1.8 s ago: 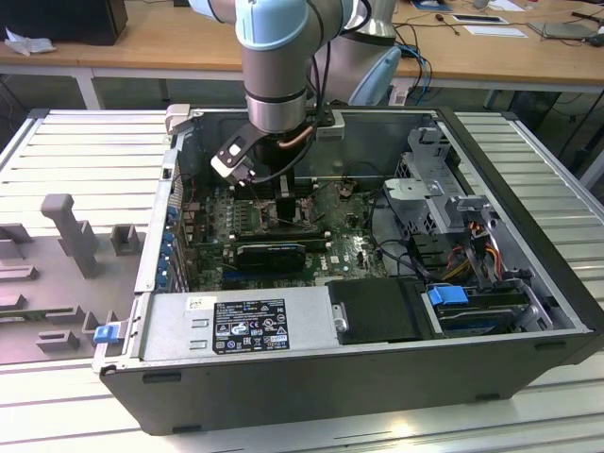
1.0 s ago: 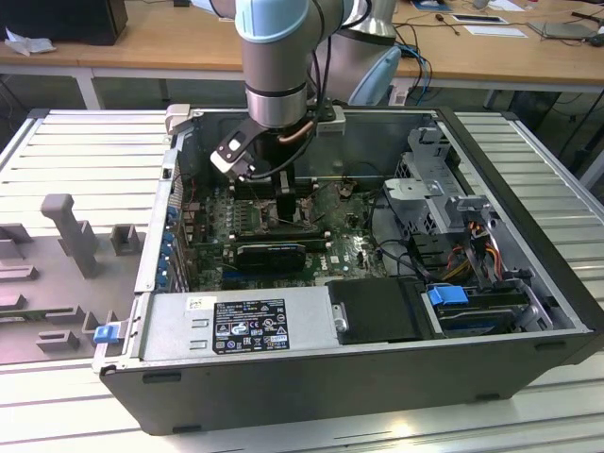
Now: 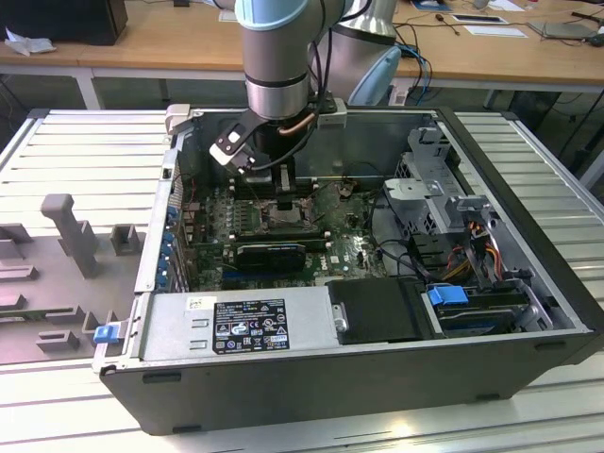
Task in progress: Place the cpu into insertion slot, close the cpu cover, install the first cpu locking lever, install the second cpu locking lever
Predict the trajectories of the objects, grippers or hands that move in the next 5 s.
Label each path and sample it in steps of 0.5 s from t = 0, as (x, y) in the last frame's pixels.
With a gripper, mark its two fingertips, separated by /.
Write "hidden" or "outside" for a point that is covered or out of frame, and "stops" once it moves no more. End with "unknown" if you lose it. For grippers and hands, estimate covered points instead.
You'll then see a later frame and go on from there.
gripper: (285, 212)/(285, 207) (285, 208)/(285, 208) (285, 206)/(285, 206) (288, 205)/(288, 205) (289, 205)/(289, 205) (289, 203)/(289, 203) (290, 196)/(290, 196) (294, 195)/(294, 195) (296, 193)/(296, 193) (297, 190)/(297, 190) (299, 188)/(299, 188)

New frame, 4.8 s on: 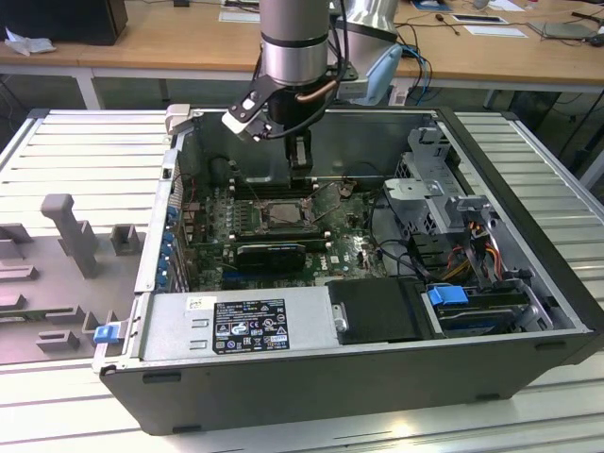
gripper: (298, 189)/(298, 189) (299, 186)/(299, 186) (302, 186)/(302, 186) (307, 186)/(307, 186) (310, 186)/(310, 186) (313, 186)/(313, 186) (315, 186)/(315, 185) (317, 186)/(317, 185) (319, 186)/(319, 185) (324, 185)/(324, 185) (327, 185)/(327, 185)

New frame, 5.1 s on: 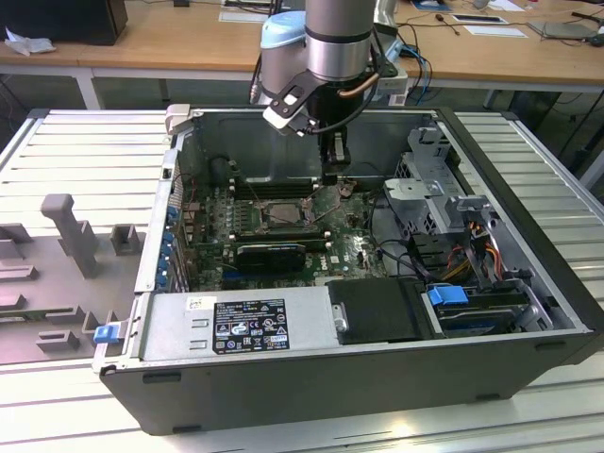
gripper: (328, 185)/(328, 185) (333, 185)/(333, 185) (336, 185)/(336, 185) (340, 185)/(339, 185) (342, 185)/(342, 185) (342, 188)/(341, 188) (348, 191)/(348, 191) (350, 196)/(350, 195) (348, 198)/(348, 198) stops

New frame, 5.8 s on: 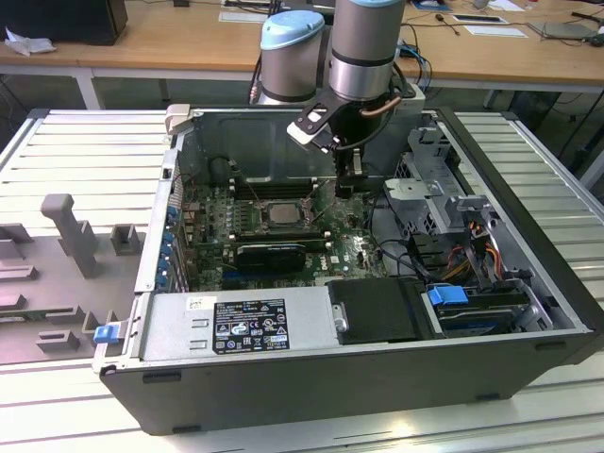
metal CPU socket cover: (321, 200) (320, 200) (319, 199) (318, 199) (316, 198) (314, 198) (312, 197) (308, 196) (295, 206) (285, 213) (285, 213)
gripper: (343, 197)/(342, 197) (340, 197)/(340, 197) (339, 197)/(339, 197) (337, 197)/(337, 197) (335, 197)/(335, 197) (332, 197)/(332, 197) (328, 197)/(328, 197) (322, 197)/(322, 197) (317, 197)/(316, 197) (310, 198)/(310, 197) (305, 201)/(305, 201)

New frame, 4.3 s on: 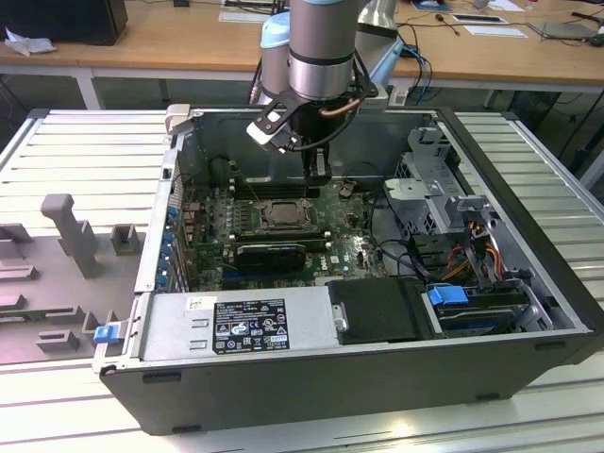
gripper: (313, 198)/(313, 197) (308, 199)/(308, 198) (303, 205)/(303, 205) (296, 207)/(296, 207) (288, 207)/(288, 207) (286, 207)/(286, 207) (284, 207)/(284, 207) (284, 204)/(283, 203) (284, 201)/(284, 200) (284, 198)/(284, 198) (284, 194)/(284, 194)

